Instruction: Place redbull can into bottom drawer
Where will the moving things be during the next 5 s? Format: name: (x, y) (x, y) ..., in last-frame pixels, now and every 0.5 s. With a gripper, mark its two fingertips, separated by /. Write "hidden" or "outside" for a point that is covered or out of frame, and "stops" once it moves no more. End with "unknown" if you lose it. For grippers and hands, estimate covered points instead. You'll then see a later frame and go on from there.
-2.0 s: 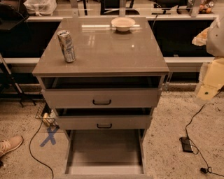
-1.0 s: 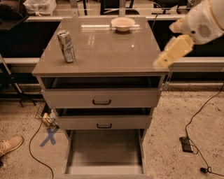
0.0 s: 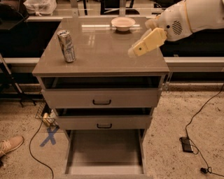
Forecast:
robot gripper with yellow fingers: (131, 54)/(142, 39) (106, 59)/(116, 47) (81, 64)/(90, 55) (77, 61)/(86, 51) (72, 57)/(81, 48) (68, 55)/(76, 45) (62, 53)/(70, 43) (59, 49)/(67, 40) (53, 45)/(62, 37) (48, 44)/(58, 36) (49, 40)/(55, 36)

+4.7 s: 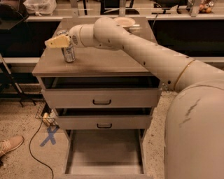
Red Bull can: (67, 47) (66, 47) (72, 49) (83, 52) (94, 53) (100, 56) (98, 65) (99, 77) (100, 89) (102, 106) (103, 124)
robot gripper with yellow fingers: (46, 43)/(56, 35) (51, 39)/(56, 35) (60, 40)/(63, 36) (71, 42)/(75, 39) (83, 43)/(86, 39) (89, 46)/(92, 42) (85, 56)/(89, 51) (85, 69)/(88, 64) (85, 82)/(89, 77) (88, 99)/(91, 95) (90, 117)/(93, 113)

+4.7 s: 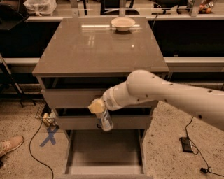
Red Bull can: (103, 115) (104, 129) (103, 134) (102, 137) (100, 141) (97, 146) (98, 148) (100, 148) (100, 151) (98, 155) (96, 158)
robot gripper with yellow fingers: (89, 108)/(92, 103) (90, 122)/(93, 118) (90, 127)/(94, 123) (90, 129)/(93, 125) (89, 134)/(92, 130) (87, 138)/(90, 135) (89, 140)/(92, 137) (93, 141)/(95, 138) (93, 144)/(96, 141) (92, 148)/(94, 145) (90, 151)/(92, 148)

